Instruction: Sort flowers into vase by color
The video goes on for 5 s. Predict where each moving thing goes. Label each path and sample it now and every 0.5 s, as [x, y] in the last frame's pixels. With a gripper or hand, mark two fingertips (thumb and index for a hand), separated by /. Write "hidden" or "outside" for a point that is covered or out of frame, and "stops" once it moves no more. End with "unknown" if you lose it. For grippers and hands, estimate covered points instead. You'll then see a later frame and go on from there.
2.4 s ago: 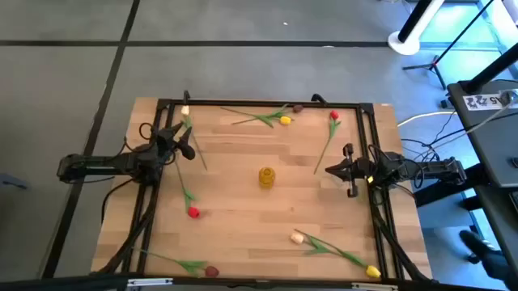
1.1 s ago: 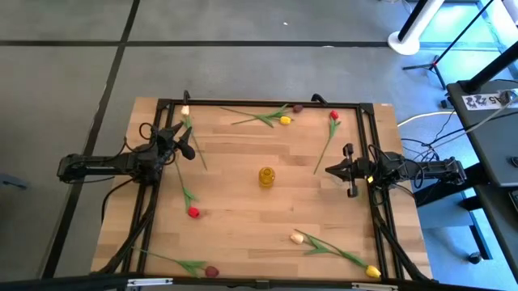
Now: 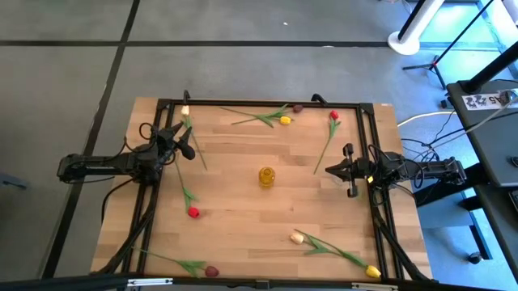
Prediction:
cream tulip: [192, 133] [192, 133] [192, 133] [192, 133] [192, 133] [197, 131] [205, 128] [226, 129] [252, 134] [260, 133] [261, 124]
robot's left gripper: [184, 122]/[192, 127] [196, 128]/[198, 132] [202, 134]/[203, 137] [194, 123]/[202, 123] [188, 120]/[196, 118] [186, 126]/[193, 124] [196, 127]/[197, 127] [230, 116]/[230, 116] [260, 136]/[260, 136] [265, 138]/[265, 138] [265, 120]/[266, 121]
robot's right gripper: [325, 170]/[325, 169] [325, 170]/[325, 169] [325, 170]/[325, 169] [325, 170]/[325, 169] [325, 170]/[325, 169] [325, 170]/[325, 169] [325, 171]/[325, 170] [325, 171]/[325, 170] [332, 164]/[332, 163] [353, 138]/[353, 137] [334, 137]/[334, 136]

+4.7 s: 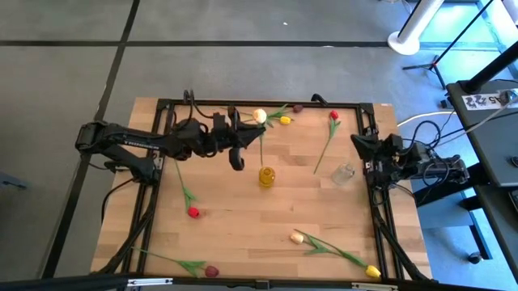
cream tulip: [261, 132] [265, 129] [271, 141] [275, 145] [280, 143] [333, 128] [355, 124] [361, 131] [360, 136] [361, 139] [367, 141]
robot's left gripper: [266, 127]/[266, 128] [266, 124]/[267, 124] [278, 141]/[278, 141] [278, 145]/[278, 147] [261, 138]/[262, 148] [236, 150]/[235, 160] [237, 163]/[235, 172] [252, 165]/[251, 174] [249, 160]/[249, 169] [252, 154]/[252, 163] [255, 144]/[255, 153]
robot's right gripper: [350, 137]/[350, 136] [318, 137]/[319, 134] [277, 139]/[279, 126] [271, 139]/[271, 138] [280, 132]/[280, 132] [338, 115]/[338, 115] [357, 113]/[357, 113] [360, 122]/[360, 121] [362, 126]/[362, 126] [357, 131]/[357, 131] [368, 132]/[368, 132]

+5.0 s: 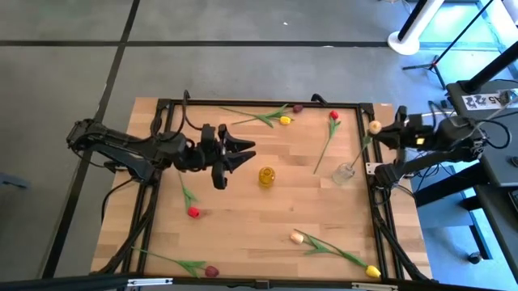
cream tulip: [367, 141] [359, 150] [351, 157] [346, 161] stops
cream tulip: [319, 247] [319, 247] [319, 247] [319, 247] [319, 247] [319, 247] [319, 247] [319, 247] [318, 247] [317, 247] [338, 179]
yellow tulip: [345, 255] [345, 255] [345, 255] [345, 255] [345, 255] [345, 255] [345, 255] [345, 255] [343, 255] [340, 255] [326, 238]
hand on the left: outside outside outside outside outside outside [172, 11]/[166, 15] outside [311, 2]/[305, 5] outside outside
robot's left gripper: [255, 144]/[255, 153] [253, 140]/[253, 148] [251, 137]/[252, 145] [236, 129]/[236, 137] [238, 147]/[237, 156] [235, 154]/[234, 163] [234, 170]/[234, 180] [229, 186]/[228, 196] [229, 186]/[228, 196] [229, 188]/[228, 195] [230, 185]/[230, 190]
robot's right gripper: [368, 132]/[368, 132] [359, 146]/[359, 142] [365, 156]/[367, 145] [372, 158]/[374, 143] [366, 189]/[361, 176] [369, 217]/[362, 209] [339, 264]/[337, 254] [306, 257]/[308, 248] [303, 247]/[305, 239] [294, 246]/[295, 245] [326, 167]/[326, 167]

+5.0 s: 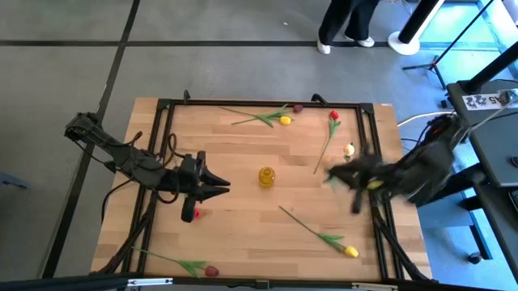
cream tulip: [338, 179] [392, 139] [380, 144] [372, 147] [365, 151] [358, 158] [351, 163] [347, 157] stops
hand on the right: outside outside outside outside [228, 57]/[234, 61] [161, 59]/[166, 65] [47, 94]/[49, 100] [50, 189]/[60, 195] outside outside outside
robot's left gripper: [230, 185]/[230, 190] [249, 175]/[249, 180] [255, 158]/[256, 162] [256, 153]/[256, 156] [251, 147]/[252, 150] [258, 154]/[259, 158] [256, 162]/[257, 167] [256, 162]/[257, 166] [247, 178]/[248, 182] [244, 183]/[245, 188] [245, 185]/[245, 190]
robot's right gripper: [326, 167]/[326, 167] [390, 135]/[390, 135] [383, 136]/[383, 136] [370, 140]/[370, 140] [363, 149]/[363, 142] [376, 161]/[373, 145] [383, 173]/[376, 157] [376, 210]/[369, 194] [363, 242]/[366, 226] [344, 250]/[351, 237] [337, 244]/[341, 238]

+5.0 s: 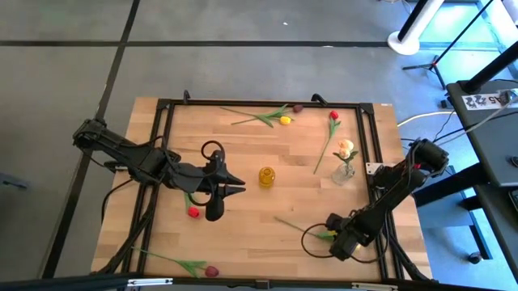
yellow tulip: [325, 236] [343, 228] [360, 221] [371, 192] [377, 149] [393, 165] [414, 177] [403, 183] [391, 190] [382, 193] [380, 186]
robot's left gripper: [245, 185]/[245, 190] [245, 183]/[245, 188] [245, 182]/[245, 187] [245, 183]/[245, 188] [245, 179]/[246, 184] [246, 179]/[246, 184] [247, 179]/[248, 184] [251, 167]/[252, 172] stops
robot's right gripper: [337, 244]/[341, 238] [339, 256]/[339, 255] [371, 254]/[372, 254] [372, 169]/[372, 169] [377, 160]/[377, 160] [399, 176]/[399, 176] [421, 186]/[422, 186] [401, 205]/[401, 205] [387, 205]/[387, 205] [388, 202]/[388, 202] [387, 196]/[387, 196]

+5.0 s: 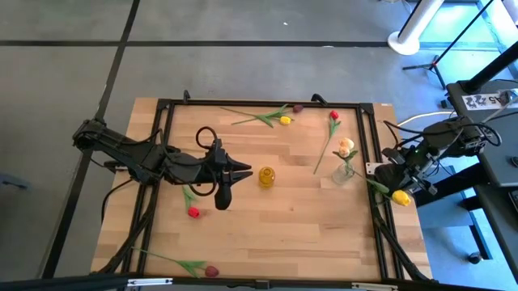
cream tulip: [345, 161] [346, 154] [345, 151] [345, 152] [345, 151] [345, 151] [348, 148] [351, 145] stops
cream tulip: [347, 155] [350, 153] [350, 153] [350, 153] [350, 153] [350, 151] [353, 148] [356, 144] stops
yellow tulip: [380, 186] [382, 186] [383, 186] [381, 185] [377, 182] [373, 178] [367, 172] [361, 165] [357, 162] stops
clear glass vase: [342, 174] [342, 174] [342, 174] [342, 173] [342, 172] [343, 171] [345, 167] [348, 164] stops
robot's left gripper: [251, 168]/[252, 173] [251, 168]/[252, 173] [251, 168]/[252, 173] [251, 168]/[252, 173] [251, 168]/[252, 173] [251, 168]/[252, 173] [251, 171]/[252, 175] [250, 176]/[250, 181] [254, 165]/[255, 170] [251, 126]/[252, 129] [247, 113]/[250, 118]
robot's right gripper: [387, 196]/[387, 196] [390, 196]/[390, 196] [391, 196]/[391, 196] [391, 196]/[392, 196] [386, 192]/[386, 192] [378, 184]/[379, 184] [370, 169]/[372, 172] [372, 151]/[375, 158] [387, 110]/[386, 115] [381, 94]/[380, 94] [371, 104]/[373, 97]

